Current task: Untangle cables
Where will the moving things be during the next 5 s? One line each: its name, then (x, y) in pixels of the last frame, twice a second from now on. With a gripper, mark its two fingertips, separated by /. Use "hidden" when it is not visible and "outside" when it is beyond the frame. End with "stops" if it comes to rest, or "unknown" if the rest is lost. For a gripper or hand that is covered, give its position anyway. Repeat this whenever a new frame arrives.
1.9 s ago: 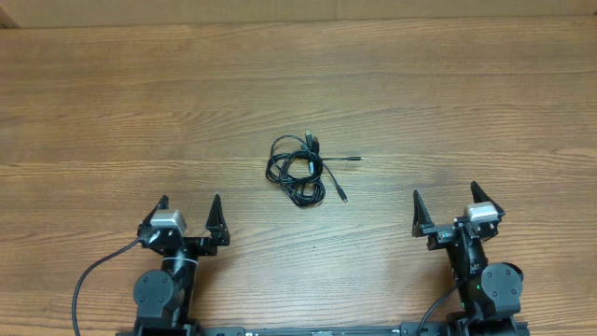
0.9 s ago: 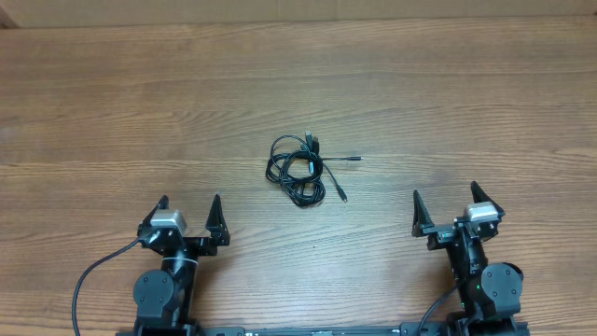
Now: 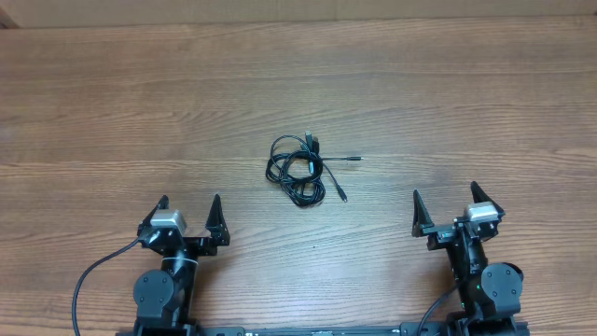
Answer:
robot's left gripper: (169, 197)/(216, 196) (169, 197)/(216, 196) (169, 197)/(216, 196) (169, 197)/(216, 196) (173, 199)/(220, 199) (172, 203)/(220, 203) (173, 204)/(221, 204) (176, 185)/(225, 185) (190, 163)/(238, 165) (213, 156)/(260, 163) (224, 157)/(269, 164)

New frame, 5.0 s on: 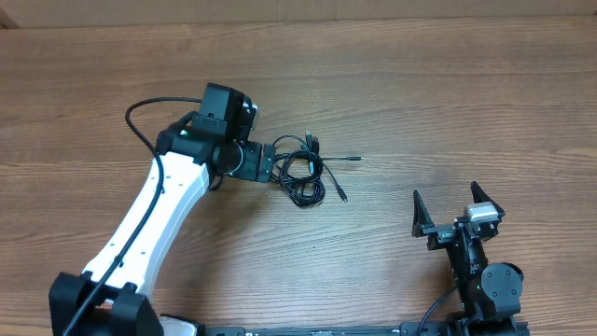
tangled black cables: (301, 171) (301, 171) (301, 171) (301, 171) (302, 171) (303, 172) (304, 174) (300, 177) (294, 181) (292, 184) (288, 182)
robot's left gripper: (224, 157)/(269, 164) (227, 175)/(271, 165) (237, 186)/(277, 171) (246, 189)/(284, 171) (244, 194)/(280, 173) (243, 193)/(279, 171) (239, 199)/(276, 179) (240, 199)/(276, 180) (258, 187)/(259, 187) (260, 183)/(261, 183) (260, 169)/(261, 169)

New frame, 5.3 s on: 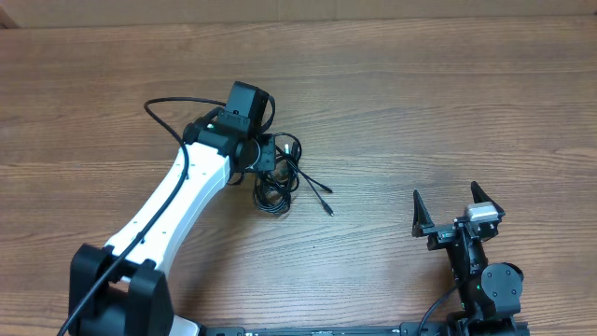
tangled black cables: (281, 178) (282, 185) (298, 203) (302, 199) (304, 196) (303, 192) (311, 199) (321, 205) (333, 206) (345, 207) (354, 218)
robot's left gripper: (259, 157)/(259, 157) (279, 156)/(279, 156) (300, 182)/(301, 183) (302, 181)/(302, 181) (301, 178)/(301, 178) (303, 173)/(303, 173) (308, 178)/(308, 178) (321, 186)/(321, 186) (339, 198)/(339, 199) (348, 189)/(349, 189) (359, 199)/(359, 199)
robot's right gripper: (419, 192)/(470, 184) (419, 192)/(470, 184) (419, 192)/(470, 184) (419, 192)/(470, 184) (408, 195)/(453, 182) (419, 229)/(461, 211) (407, 234)/(444, 224) (378, 214)/(402, 211) (374, 217)/(396, 200) (376, 225)/(389, 213) (385, 225)/(385, 225)

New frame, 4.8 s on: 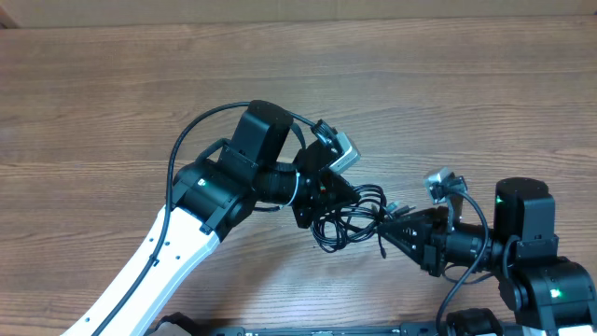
tangled black cables: (354, 217) (356, 221) (344, 220) (322, 214) (301, 209) (346, 179) (368, 167) (375, 163) (375, 162) (380, 161) (386, 164)
robot's left gripper: (358, 197)/(359, 198) (347, 204)/(347, 204) (319, 204)/(319, 204) (287, 187)/(288, 187) (300, 184)/(301, 184) (347, 156)/(348, 156) (373, 153)/(373, 154) (385, 149)/(385, 149) (385, 152)/(385, 152) (394, 153)/(394, 153) (406, 161)/(406, 161)
robot's right gripper: (381, 228)/(383, 226) (407, 214)/(407, 214) (422, 212)/(422, 212) (433, 215)/(433, 215) (417, 207)/(451, 225) (405, 206)/(438, 230) (403, 192)/(423, 226) (390, 185)/(408, 220) (381, 182)/(399, 215) (378, 174)/(394, 206) (378, 167)/(391, 198)

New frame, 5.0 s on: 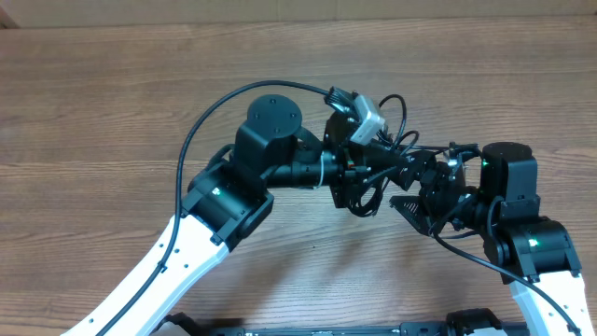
tangled black cables: (386, 164) (387, 171) (387, 177) (388, 182) (393, 180) (393, 177) (391, 175) (384, 166) (368, 144) (359, 146) (358, 159)
robot's left gripper: (406, 161)/(406, 161) (414, 150)/(414, 150) (405, 151)/(405, 152) (359, 167)/(374, 178) (326, 192)/(349, 208) (334, 200)/(367, 225) (349, 193)/(372, 211) (369, 197)/(369, 197) (347, 171)/(347, 171) (339, 178)/(339, 178) (322, 186)/(322, 186)
robot's right gripper: (378, 167)/(391, 198) (378, 183)/(381, 191) (382, 189)/(382, 189) (393, 193)/(393, 193) (402, 195)/(402, 195) (400, 192)/(400, 192) (388, 192)/(388, 192) (384, 180)/(397, 204) (388, 181)/(415, 208) (388, 185)/(420, 206) (394, 179)/(426, 196)

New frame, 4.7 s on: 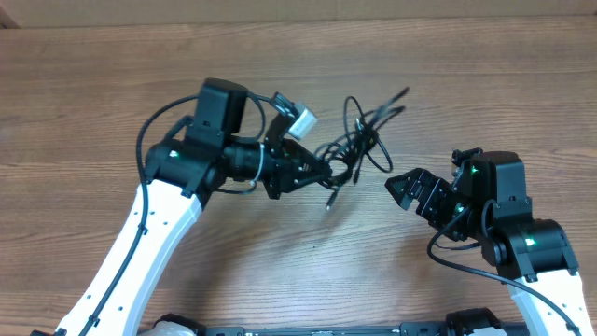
tangled black cables: (356, 147) (358, 165) (361, 176) (365, 180) (368, 182) (370, 186) (376, 200) (381, 200) (388, 196) (397, 193) (397, 192)
robot's left gripper: (329, 170)/(329, 170) (323, 194)/(323, 194) (325, 198)/(325, 198) (324, 202)/(324, 202) (329, 209)/(329, 209) (331, 212)/(331, 212) (338, 223)/(338, 224) stops
robot's right gripper: (390, 186)/(422, 207) (396, 178)/(429, 194) (392, 178)/(426, 186) (398, 176)/(432, 177) (392, 183)/(426, 177) (393, 176)/(426, 167) (417, 167)/(458, 172) (456, 167)/(503, 187) (481, 138)/(529, 164) (495, 127)/(545, 157) (516, 105)/(563, 137)

